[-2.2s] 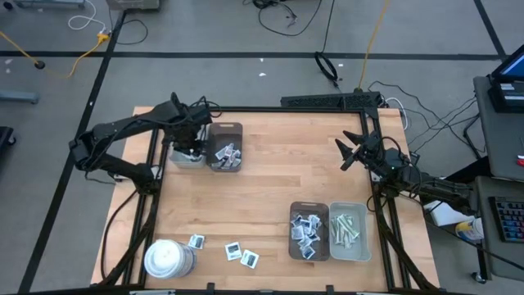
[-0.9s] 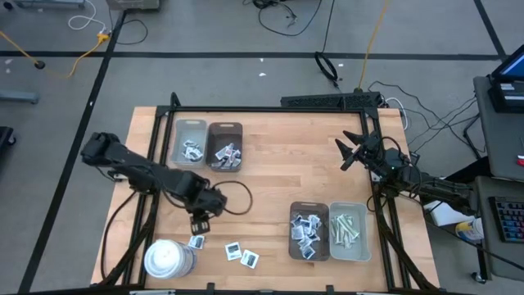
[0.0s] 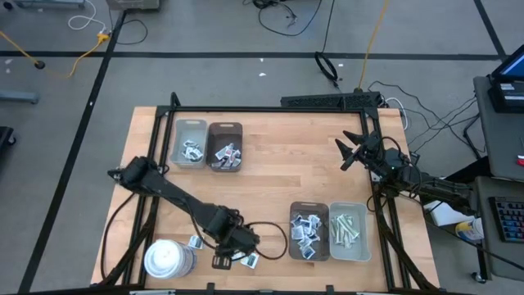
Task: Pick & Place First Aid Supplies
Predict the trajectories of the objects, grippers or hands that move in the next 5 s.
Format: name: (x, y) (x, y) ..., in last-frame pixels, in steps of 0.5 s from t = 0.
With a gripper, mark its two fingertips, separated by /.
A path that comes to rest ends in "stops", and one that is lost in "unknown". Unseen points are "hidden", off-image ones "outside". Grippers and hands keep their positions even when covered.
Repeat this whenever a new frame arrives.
white square wipe packet: (233, 251) hidden hidden hidden (235, 238) (232, 206) (222, 180) (210, 158) (197, 136) stops
robot's left gripper: (230, 240)/(229, 249) (233, 246)/(231, 255) (235, 249)/(234, 252) (236, 252)/(236, 252) (238, 235)/(238, 235) (229, 204)/(229, 204) (212, 168)/(212, 168) (195, 145)/(195, 145) (187, 136)/(187, 136) (189, 137)/(189, 137) (191, 139)/(195, 139)

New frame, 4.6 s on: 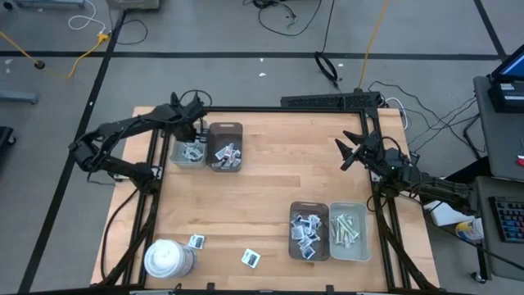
robot's left gripper: (191, 139)/(191, 139) (190, 139)/(196, 139) (188, 141)/(197, 142) (187, 141)/(194, 144) (199, 158)/(203, 165) (200, 188)/(199, 197) (205, 206)/(203, 216) (238, 233)/(235, 243) (252, 250)/(250, 260) (254, 259)/(252, 269) (256, 256)/(254, 264)

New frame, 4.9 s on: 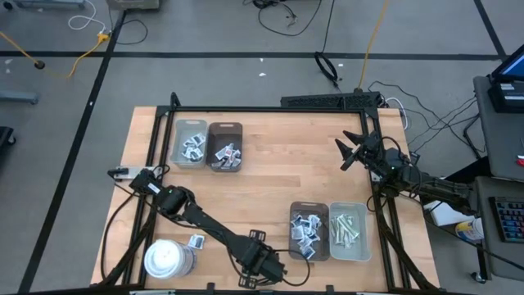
robot's left gripper: (256, 255)/(254, 265) (255, 262)/(255, 262) (256, 255)/(256, 255) (255, 251)/(255, 251) (255, 248)/(253, 259) (255, 253)/(251, 264) (253, 253)/(251, 263) (255, 261)/(255, 262) (250, 246)/(250, 246) (243, 224)/(243, 224) (235, 182)/(235, 182)

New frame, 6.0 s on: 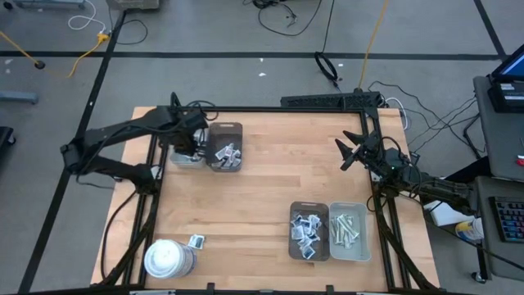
robot's left gripper: (192, 154)/(192, 155) (185, 146)/(185, 146) (190, 142)/(190, 142) (190, 148)/(192, 148) (190, 146)/(199, 149) (182, 163)/(191, 168) (184, 173)/(192, 179) (194, 200)/(201, 207) (200, 225)/(208, 231) (197, 230)/(205, 237) (199, 229)/(207, 238)

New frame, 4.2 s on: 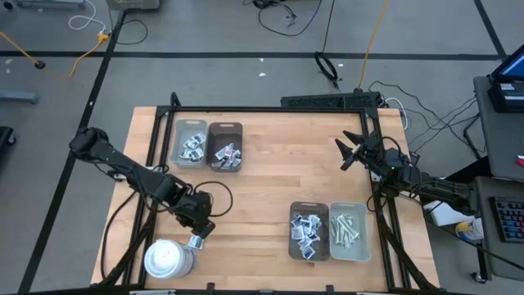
white square wipe packet: (196, 242) (196, 242) (196, 242) hidden hidden hidden hidden hidden hidden (206, 159) (200, 154)
robot's left gripper: (198, 228)/(206, 234) (194, 227)/(203, 235) (197, 229)/(206, 237) (195, 234)/(203, 243) (199, 240)/(206, 248) (204, 245)/(204, 245) (209, 236)/(209, 236) (213, 221)/(213, 221) (220, 179)/(220, 179) (206, 149)/(206, 149) (191, 137)/(191, 137)

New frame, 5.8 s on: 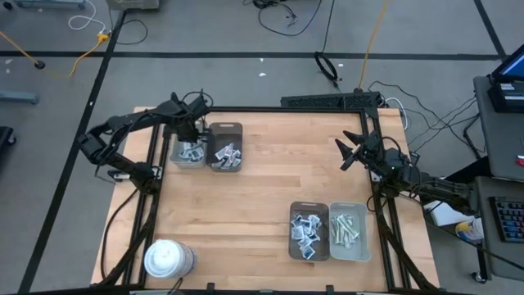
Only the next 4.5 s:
robot's left gripper: (191, 141)/(192, 141) (188, 138)/(199, 138) (196, 134)/(207, 138) (204, 136)/(212, 142) (204, 142)/(209, 149) (204, 141)/(209, 149) (198, 136)/(203, 145) stops

